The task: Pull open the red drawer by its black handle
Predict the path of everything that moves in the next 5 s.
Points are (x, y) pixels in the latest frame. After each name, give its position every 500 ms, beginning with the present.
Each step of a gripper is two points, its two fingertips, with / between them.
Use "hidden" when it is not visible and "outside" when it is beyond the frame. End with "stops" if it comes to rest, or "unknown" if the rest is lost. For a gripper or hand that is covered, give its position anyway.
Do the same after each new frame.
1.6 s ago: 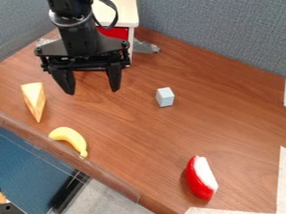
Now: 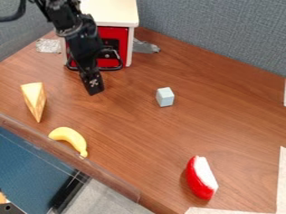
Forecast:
red drawer with black handle: (97, 48) (97, 48) (97, 48) (97, 48) (97, 48) (97, 48) (97, 50) (97, 53) (97, 59) (98, 63) (98, 66)
black robot gripper: (96, 92)/(95, 63) (99, 86)/(98, 59) (103, 79)/(100, 56) (104, 79)/(101, 57) (104, 82)/(101, 62) (102, 81)/(100, 68) (100, 83)/(99, 74) (101, 90)/(100, 81) (101, 101)/(100, 92) (101, 110)/(100, 101) (101, 117)/(100, 107)

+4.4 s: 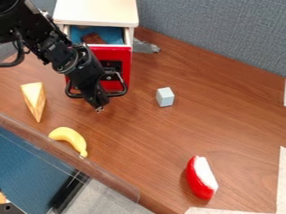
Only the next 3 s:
red drawer with black handle: (97, 62) (98, 66) (97, 67) (97, 69) stops
black robot gripper: (101, 109)/(100, 99) (101, 116)/(100, 107) (100, 119)/(99, 110) (99, 123)/(98, 113) (98, 123)/(98, 114) (96, 124)/(95, 111) (90, 126)/(89, 104)

